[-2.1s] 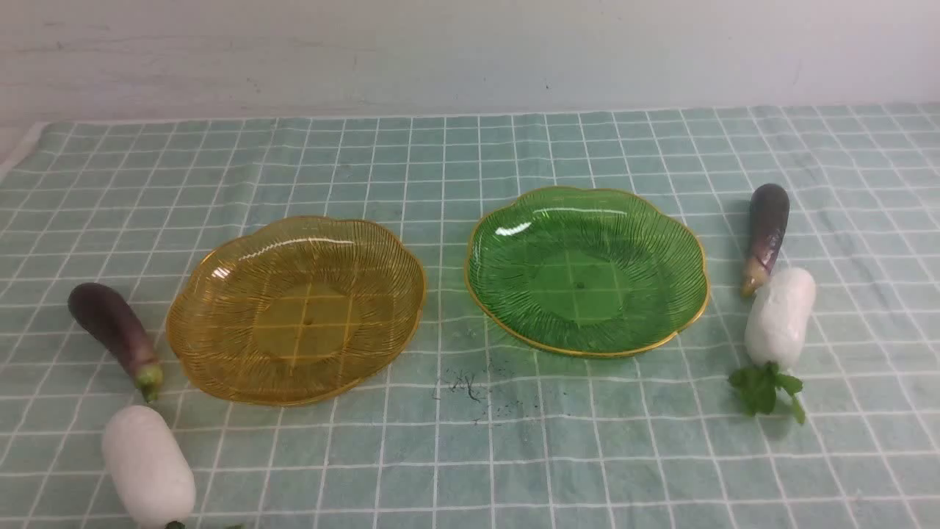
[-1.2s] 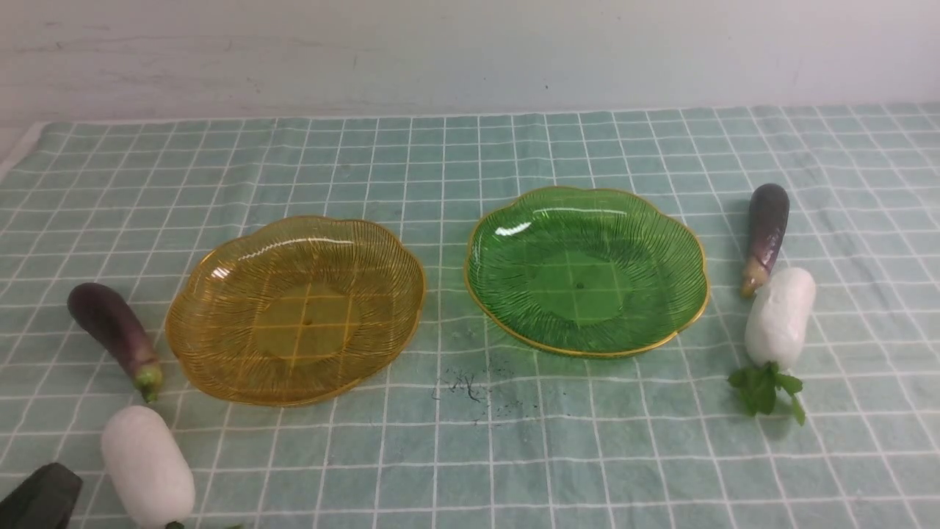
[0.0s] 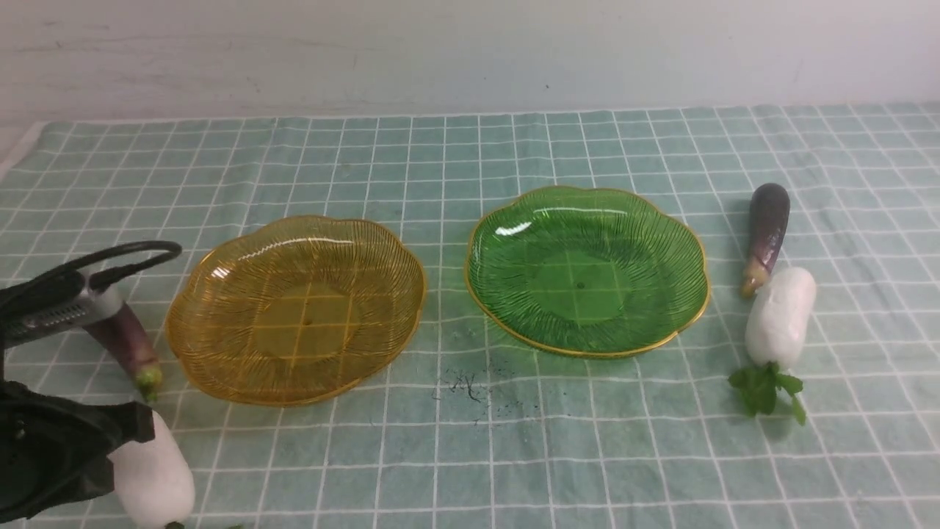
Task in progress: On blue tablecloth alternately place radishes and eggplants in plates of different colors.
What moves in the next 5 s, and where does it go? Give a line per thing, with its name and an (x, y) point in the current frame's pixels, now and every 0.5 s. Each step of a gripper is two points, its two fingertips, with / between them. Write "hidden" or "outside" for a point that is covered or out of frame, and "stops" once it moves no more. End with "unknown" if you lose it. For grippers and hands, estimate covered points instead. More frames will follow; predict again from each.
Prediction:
white radish with green leaves: (151, 473) (151, 473) (151, 473) (132, 428) (207, 291) (249, 287) (266, 304) stops
white radish with green leaves: (777, 335) (777, 335) (777, 335) (777, 335) (777, 335) (790, 317) (662, 276) (409, 264) (349, 290) (330, 308) (351, 313)
purple eggplant with green stem: (116, 334) (116, 334) (116, 334) (116, 334) (116, 334) (116, 334) (116, 334) (116, 334) (116, 334) (116, 334) (126, 308)
robot's left gripper: (104, 483)/(108, 482) (111, 466)/(140, 455) (115, 493)/(188, 456) (129, 352)/(190, 335) (206, 242)/(257, 236) (223, 263)/(281, 255) (163, 186)/(170, 185) (40, 287)/(40, 287) (35, 290)/(51, 285) (50, 323)/(112, 290) (102, 353)/(131, 335)
robot's right gripper: outside (937, 357)/(937, 357) (851, 383)/(851, 383) (872, 315)/(876, 315) (785, 290)/(838, 303) (763, 314)/(811, 327) (633, 171)/(678, 184) (345, 239)/(388, 244) (345, 230)/(405, 230) (496, 54)/(499, 54) (786, 38)/(786, 38)

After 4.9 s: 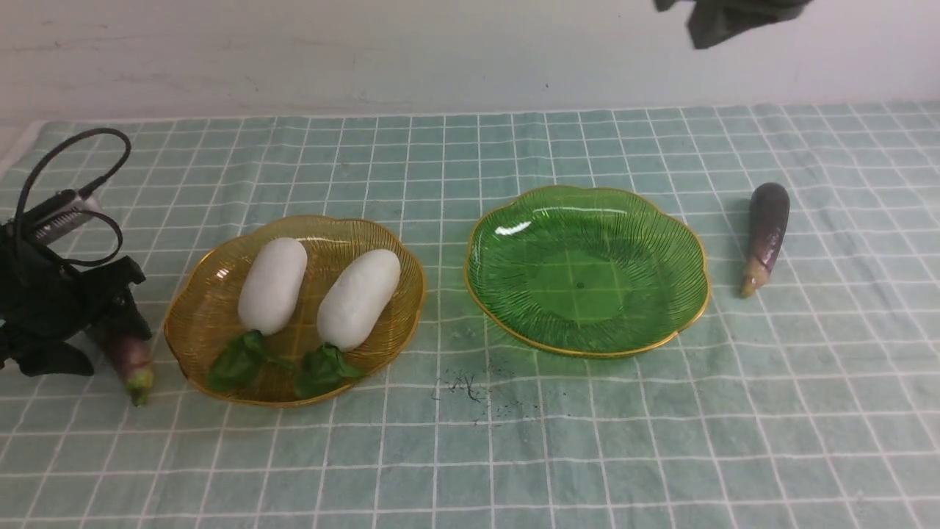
purple eggplant with green stem: (116, 336) (167, 193) (527, 187) (536, 218) (544, 250) (552, 274) (557, 273) stops
dark eggplant with pale stem: (765, 235) (765, 235) (765, 235) (725, 230) (685, 226) (652, 227) (645, 253) (639, 273) stops
robot's left gripper: (93, 363)/(141, 333) (183, 191)/(213, 178) (525, 202)/(554, 199) (519, 256)/(570, 250) (419, 136)/(419, 136) (263, 94)/(263, 94) (64, 263)/(64, 263) (83, 325)/(83, 325) (67, 317)/(67, 317) (1, 392)/(1, 392) (9, 416)/(9, 416)
robot's right gripper: (724, 36)/(724, 36) (910, 94)/(911, 94) (790, 203)/(832, 214) (747, 252)/(775, 261) (748, 158)/(777, 166) (626, 244)/(663, 248) (706, 142)/(764, 141) outside outside outside outside

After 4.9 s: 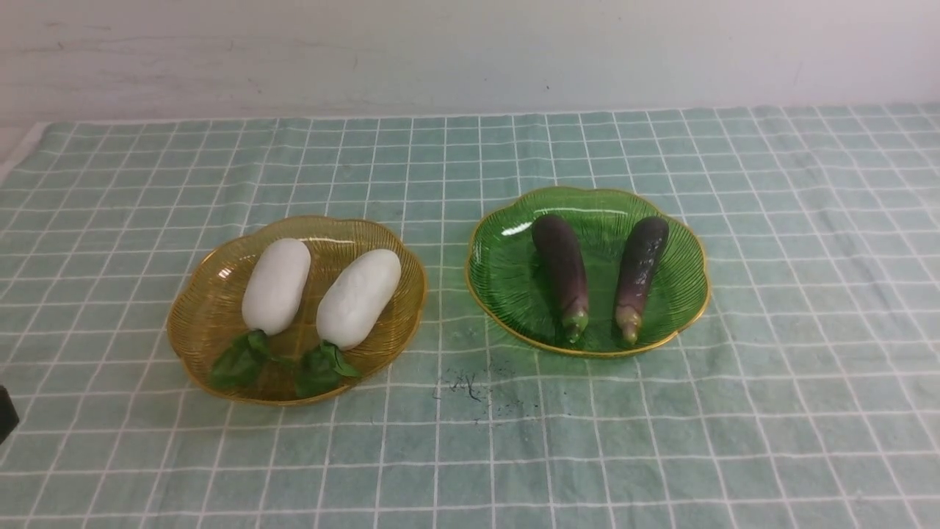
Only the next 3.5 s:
robot's left gripper: (8, 409)/(8, 409) outside outside stops

